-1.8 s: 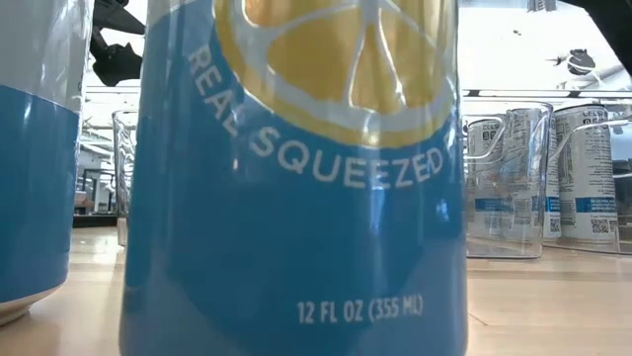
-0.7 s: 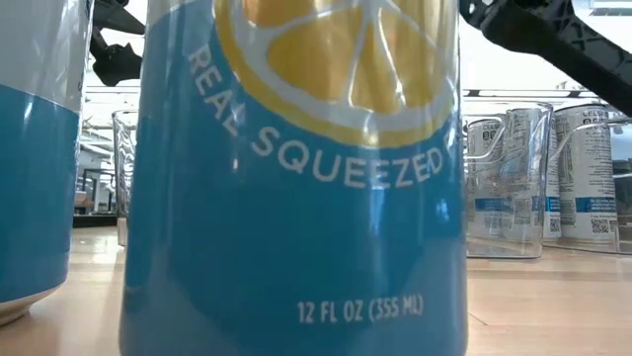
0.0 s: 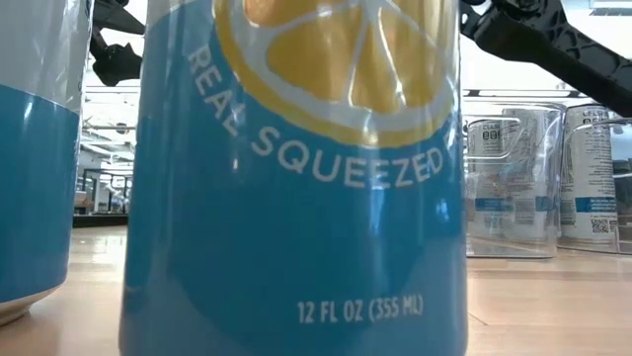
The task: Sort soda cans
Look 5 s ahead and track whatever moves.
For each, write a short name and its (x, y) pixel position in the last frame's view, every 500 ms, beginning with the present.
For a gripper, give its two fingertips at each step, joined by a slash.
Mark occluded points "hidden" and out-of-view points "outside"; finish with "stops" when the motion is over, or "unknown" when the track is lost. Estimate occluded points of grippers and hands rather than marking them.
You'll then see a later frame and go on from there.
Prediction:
robot's left gripper: (170, 63)/(154, 21) (170, 63)/(154, 21) (170, 63)/(154, 21) (170, 63)/(155, 21) (170, 64)/(167, 13) (173, 66)/(174, 19) (176, 61)/(176, 13) (190, 49)/outside (205, 45)/outside (220, 10)/outside outside/(227, 34)
robot's right gripper: (259, 209)/(286, 210) (254, 136)/(281, 148) (281, 12)/(306, 41) outside/(308, 23) outside/(317, 26) outside/(318, 27) outside/(318, 27) outside/(318, 26) outside/(318, 26) outside/(319, 25) outside/(310, 30)

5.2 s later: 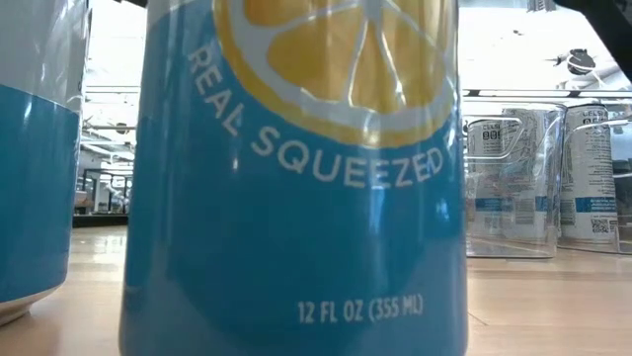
robot's left gripper: outside/(240, 40) outside/(260, 38) outside/(260, 42) outside/(261, 37) outside/(262, 35) (256, 2)/(260, 35) (247, 17)/(266, 22) (241, 30)/(265, 14) (241, 9)/outside (225, 7)/outside (222, 23)/(224, 4)
robot's right gripper: outside/(297, 21) outside/(275, 24) outside/(261, 19) outside/(263, 22) outside/(267, 26) outside/(284, 18) outside/(391, 8) outside outside/(320, 22) outside/(307, 3) outside

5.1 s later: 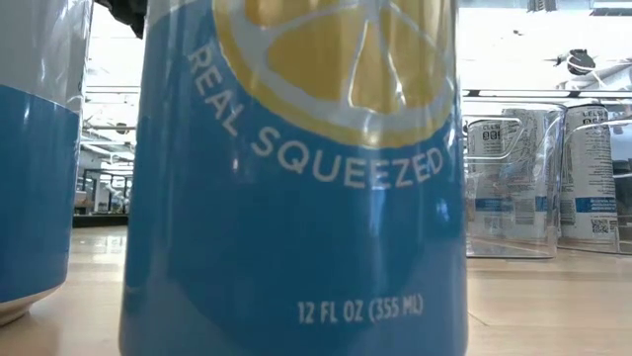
robot's left gripper: (221, 24)/(224, 6) (221, 25)/(224, 7) (221, 27)/(223, 7) (221, 27)/(222, 7) (222, 28)/(223, 8) (224, 26)/(225, 3) (225, 22)/outside (207, 31)/outside (183, 16)/outside (183, 13)/outside (182, 13)/outside
robot's right gripper: outside outside outside outside outside outside outside outside/(254, 25) (224, 99)/(252, 115) (216, 160)/(246, 166) (215, 162)/(248, 166)

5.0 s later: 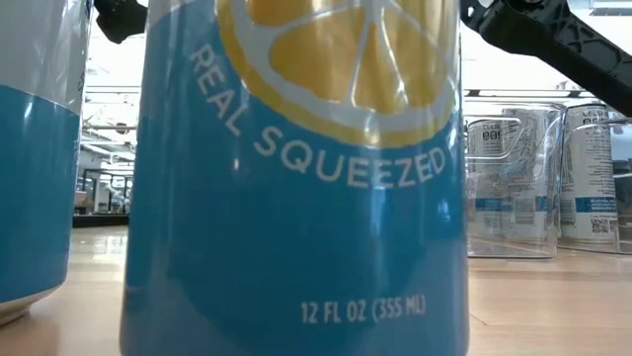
robot's left gripper: (182, 13)/outside (182, 13)/outside (182, 13)/outside (183, 15)/outside (184, 21)/outside (182, 23)/outside (182, 23)/outside (181, 28)/outside (179, 29)/(185, 6) stops
robot's right gripper: (215, 162)/(248, 166) (214, 161)/(248, 166) (229, 122)/(266, 134) (287, 108)/(327, 117) (315, 138)/(350, 145) (306, 157)/(340, 163) (309, 180)/(335, 183) (317, 124)/(340, 131) (302, 64)/(320, 80) (280, 132)/(299, 141) (274, 166)/(294, 170)

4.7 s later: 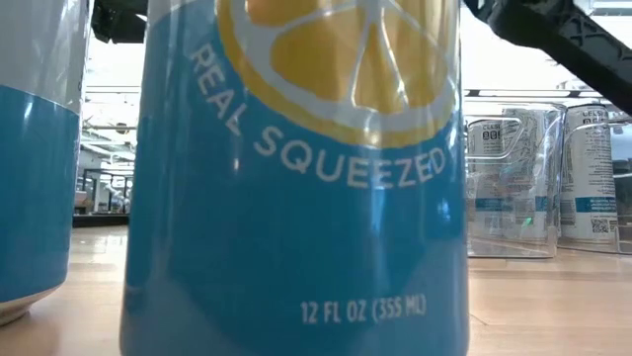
robot's left gripper: (179, 29)/(185, 6) (179, 29)/(185, 6) (178, 30)/(184, 7) (177, 32)/(183, 11) (177, 34)/(182, 14) (174, 35)/(184, 16) (169, 54)/(188, 33) (196, 73)/(217, 54) (205, 89)/(232, 77) (206, 96)/(233, 90) (206, 118)/(234, 107)
robot's right gripper: (273, 150)/(292, 156) (270, 165)/(294, 170) (272, 165)/(301, 171) (271, 99)/(299, 116) (210, 23)/(238, 53) (226, 45)/(253, 70) (254, 93)/(281, 110) (276, 86)/(300, 105) (318, 77)/(342, 88) (367, 32)/(390, 56) outside/(441, 43)

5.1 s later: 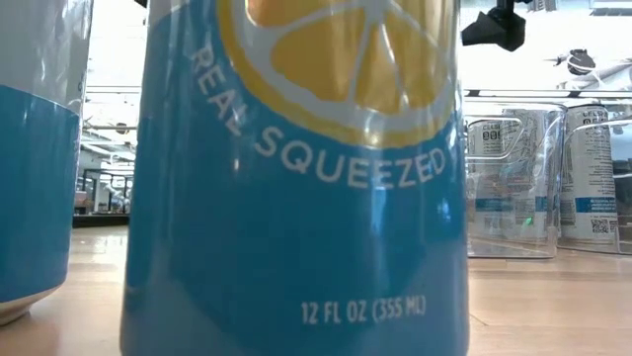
robot's left gripper: (205, 126)/(233, 116) (202, 143)/(232, 138) (204, 155)/(234, 152) (205, 163)/(230, 161) (203, 162)/(224, 159) (237, 100)/(256, 89) (315, 1)/outside (355, 31)/(366, 9) (372, 56)/(381, 34) (365, 56)/(369, 36) (364, 56)/(371, 37)
robot's right gripper: outside/(445, 42) outside/(446, 41) outside/(447, 44) outside/(447, 44) (445, 2)/(447, 44) (445, 3)/(448, 46) (446, 3)/(448, 46) outside/(455, 40) outside/(462, 31) stops

